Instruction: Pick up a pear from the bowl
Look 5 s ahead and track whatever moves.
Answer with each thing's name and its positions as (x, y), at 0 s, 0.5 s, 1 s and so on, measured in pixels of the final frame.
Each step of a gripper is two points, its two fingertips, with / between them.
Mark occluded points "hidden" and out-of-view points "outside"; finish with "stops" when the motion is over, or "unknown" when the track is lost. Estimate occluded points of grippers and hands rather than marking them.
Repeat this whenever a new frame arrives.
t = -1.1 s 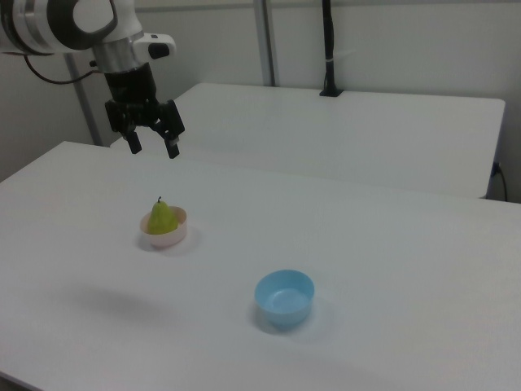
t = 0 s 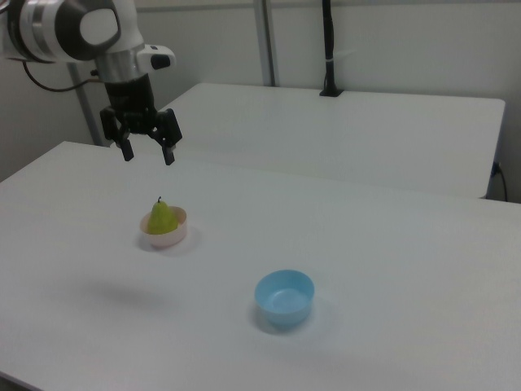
green pear: (162, 221) (162, 221) (162, 221) (162, 221) (161, 221) (161, 219) (162, 211) (162, 202) (168, 195) (203, 198) (226, 207)
gripper: (170, 163)/(133, 160) (167, 182)/(130, 180) (169, 195)/(134, 193) (170, 211)/(139, 207) (174, 221)/(147, 217) (176, 224)/(149, 221) (173, 225)/(152, 223) (172, 222)/(151, 220) (176, 196)/(155, 193) (211, 199)/(190, 195) (246, 210)/(224, 207)

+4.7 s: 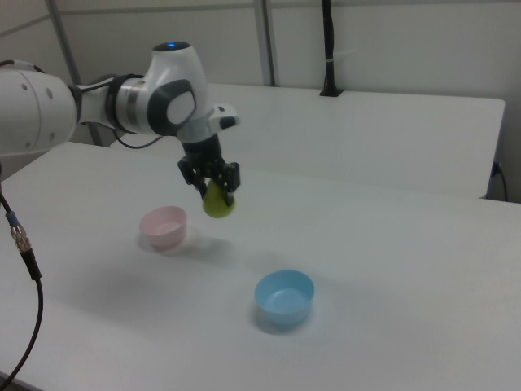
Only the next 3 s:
green pear: (217, 199) (232, 212) (246, 226) (250, 229) stops
gripper: (230, 204)/(208, 200) (251, 216)/(229, 213) (259, 230)/(238, 226) (262, 232)/(238, 227) (248, 202)/(215, 196) (200, 167)/(164, 163) (170, 158)/(134, 156)

